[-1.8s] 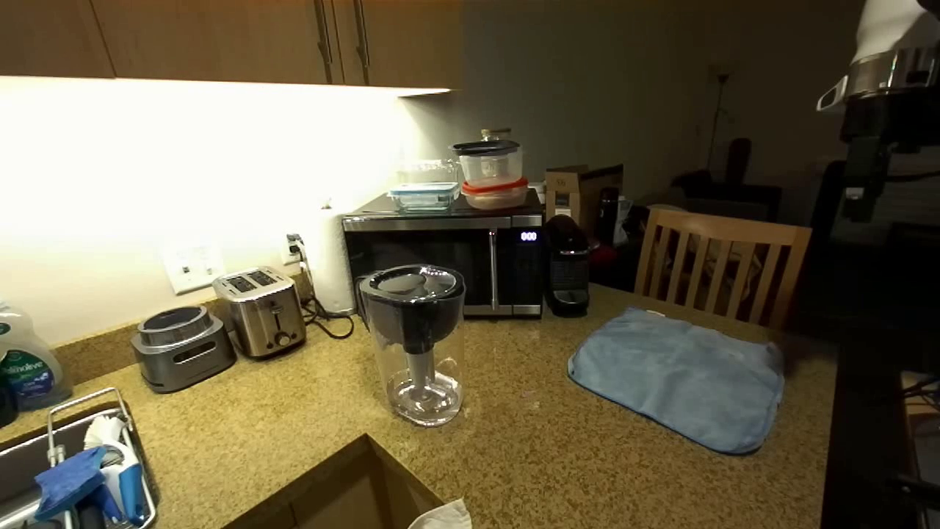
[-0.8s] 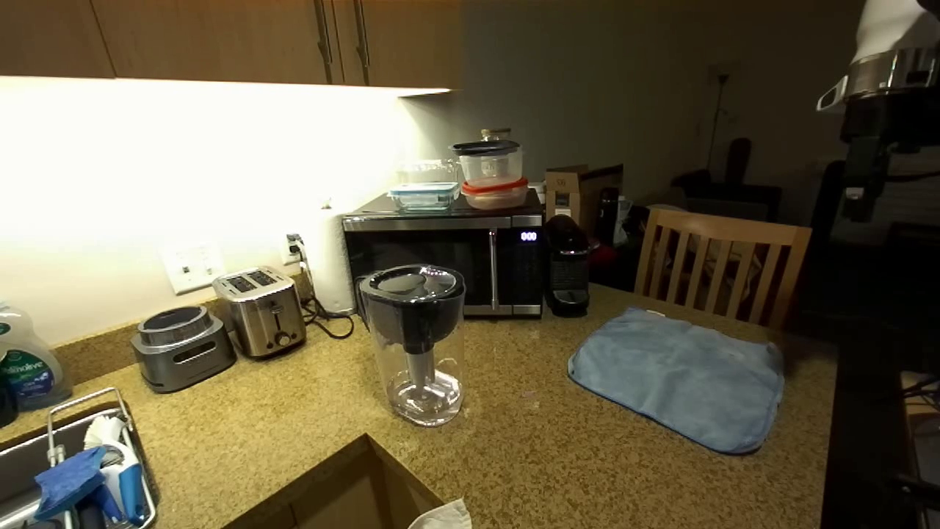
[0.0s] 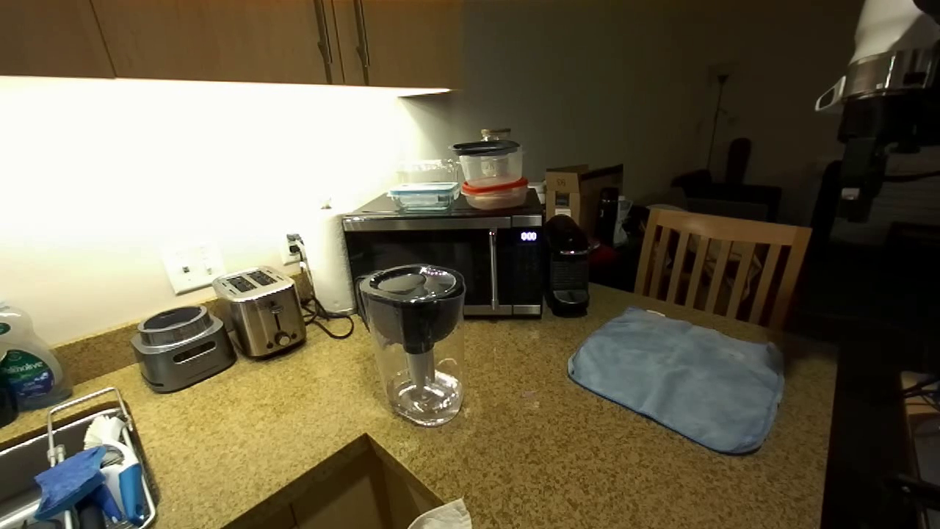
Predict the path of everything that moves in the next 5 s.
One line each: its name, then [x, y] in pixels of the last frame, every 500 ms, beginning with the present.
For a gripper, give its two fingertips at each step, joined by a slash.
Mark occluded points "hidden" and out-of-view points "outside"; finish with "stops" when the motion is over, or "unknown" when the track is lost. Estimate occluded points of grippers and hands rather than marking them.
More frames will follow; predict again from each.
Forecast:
gripper: [859, 223]/[847, 219] [817, 229]/[795, 228] [762, 245]/[733, 249] [725, 262]/[696, 269] [710, 260]/[682, 269] [709, 260]/[682, 269] [709, 260]/[682, 269] [710, 264]/[682, 272] [719, 277]/[686, 286] [727, 282]/[690, 291] [733, 294]/[691, 301]

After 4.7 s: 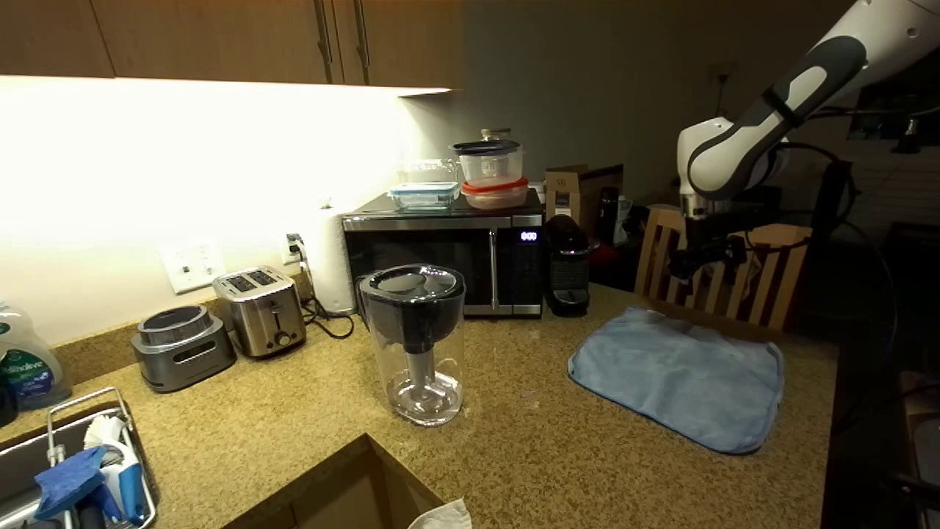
gripper: [730, 285]/[692, 294] [732, 298]/[689, 304] [734, 309]/[690, 311] [739, 318]/[695, 318] [737, 320]/[695, 317] [711, 318]/[669, 315] [700, 350]/[654, 349] [687, 373]/[641, 369] [682, 389]/[634, 382] [670, 392]/[623, 381] [667, 391]/[622, 377]

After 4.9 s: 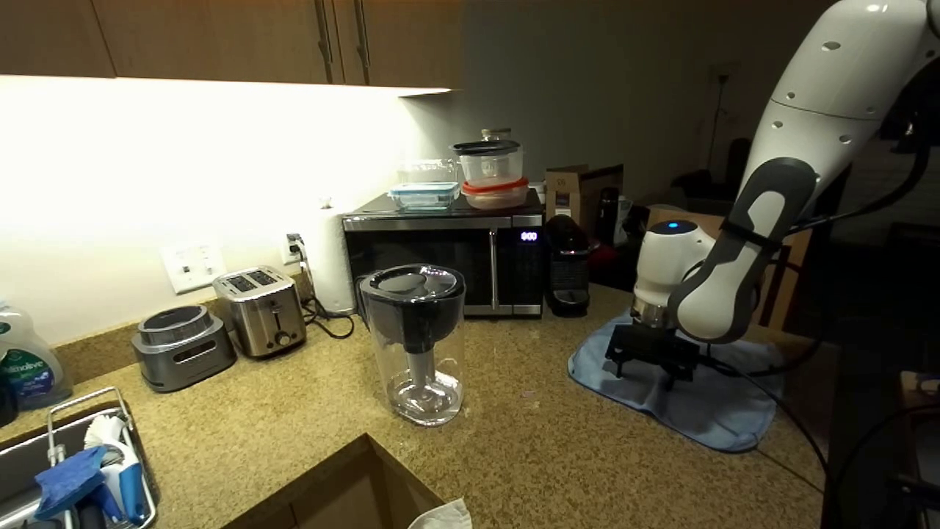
blue cloth: [681, 376] [680, 378] [673, 386] [663, 397] [654, 408] stops
gripper: [667, 391]/[622, 377] [664, 394]/[619, 380] [657, 401]/[611, 389] [646, 412]/[599, 398] [636, 424]/[588, 408] [644, 413]/[593, 406] [644, 359]/[599, 364] [622, 347]/[588, 358] [603, 341]/[582, 359] [608, 332]/[593, 353] [624, 330]/[607, 349]

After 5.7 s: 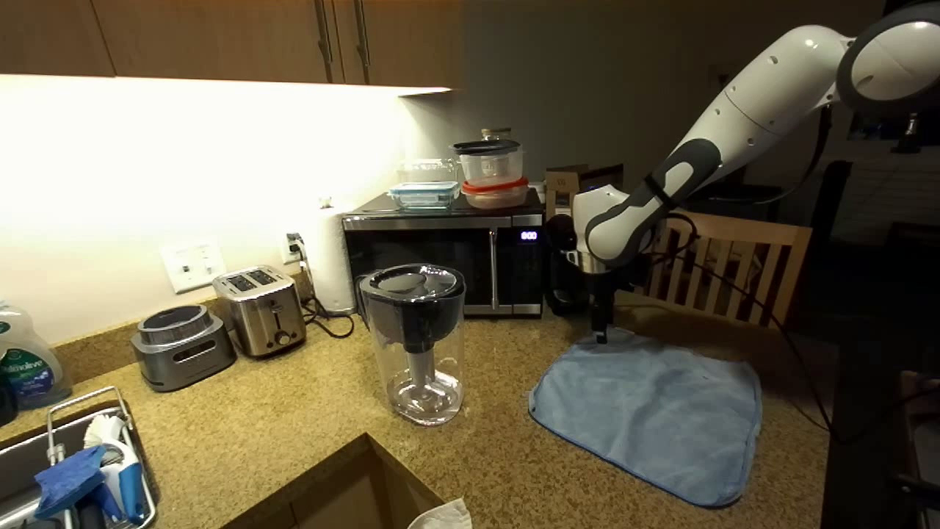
blue cloth: [652, 414] [652, 414] [652, 414] [652, 413] [651, 410] [651, 407] [648, 403] [644, 394] stops
gripper: [610, 324]/[604, 343] [602, 314]/[603, 331] [600, 313]/[604, 331] [599, 322]/[603, 340] [600, 326]/[604, 341] [601, 333]/[602, 339] [601, 334]/[601, 336] [606, 316]/[606, 318] [612, 303]/[612, 305] [614, 315]/[614, 317] [623, 319]/[623, 321]

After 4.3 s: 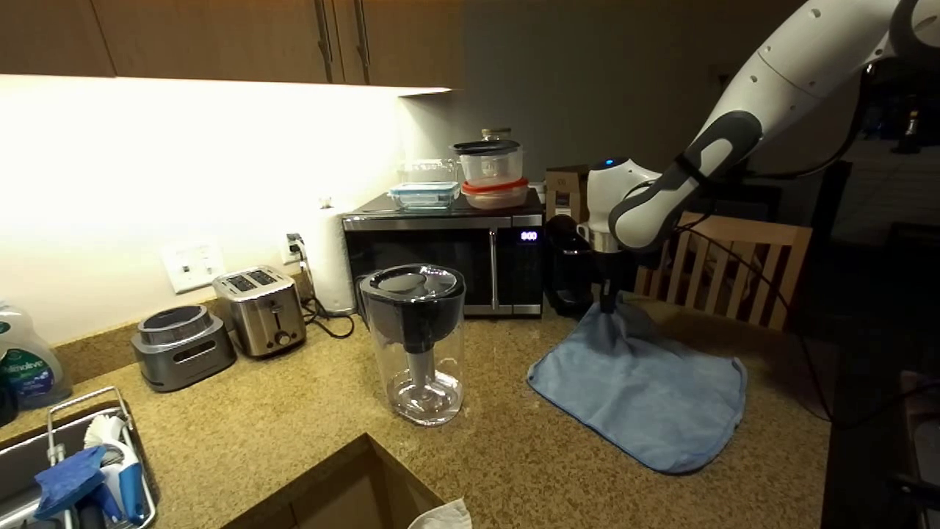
blue cloth: [642, 389] [643, 391] [643, 392] [643, 395] [644, 400] [645, 405] [647, 408] [648, 410] stops
gripper: [613, 311]/[612, 313] [620, 318]/[619, 320] [630, 324]/[629, 327] [638, 337]/[638, 339] [643, 349]/[643, 351] [652, 362]/[652, 365] [663, 374]/[664, 377] [671, 388]/[672, 391] [669, 399]/[670, 402] [668, 399]/[669, 411] [666, 383]/[667, 412]

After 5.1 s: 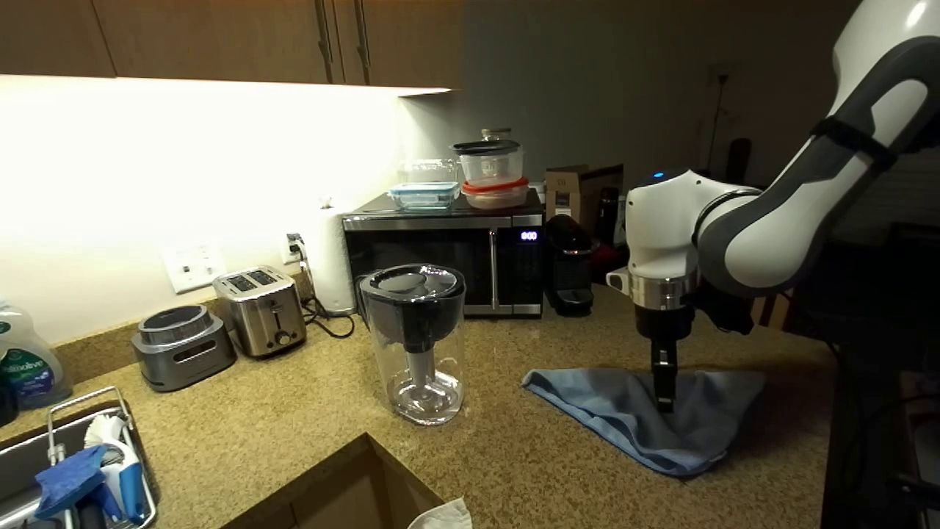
gripper: [665, 379]/[665, 409] [640, 351]/[631, 377] [616, 352]/[605, 377] [610, 351]/[584, 371] [616, 356]/[579, 371] [612, 364]/[568, 370] [597, 376]/[551, 377] [577, 366]/[534, 364] [563, 362]/[521, 358] [560, 375]/[516, 372] [556, 378]/[513, 375]

